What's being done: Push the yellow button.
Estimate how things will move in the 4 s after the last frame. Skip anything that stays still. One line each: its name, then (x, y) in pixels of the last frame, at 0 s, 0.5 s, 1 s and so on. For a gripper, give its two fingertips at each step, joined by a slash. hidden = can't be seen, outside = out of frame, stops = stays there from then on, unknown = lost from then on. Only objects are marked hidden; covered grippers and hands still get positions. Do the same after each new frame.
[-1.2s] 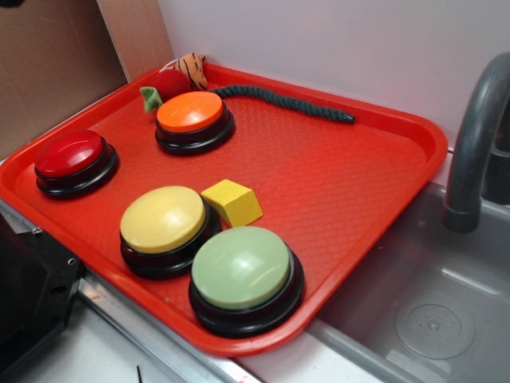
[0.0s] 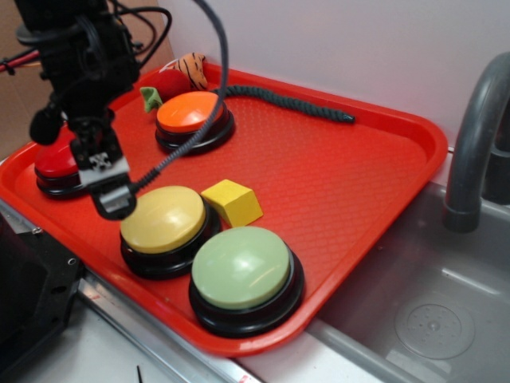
robot's right gripper: (113, 158)/(131, 198) (128, 157)/(142, 203) (153, 193)/(165, 240) (146, 190)/(158, 237) (135, 144)/(152, 193) (141, 140)/(160, 189) (125, 136)/(151, 182) (103, 136)/(137, 176) (94, 154)/(130, 177)

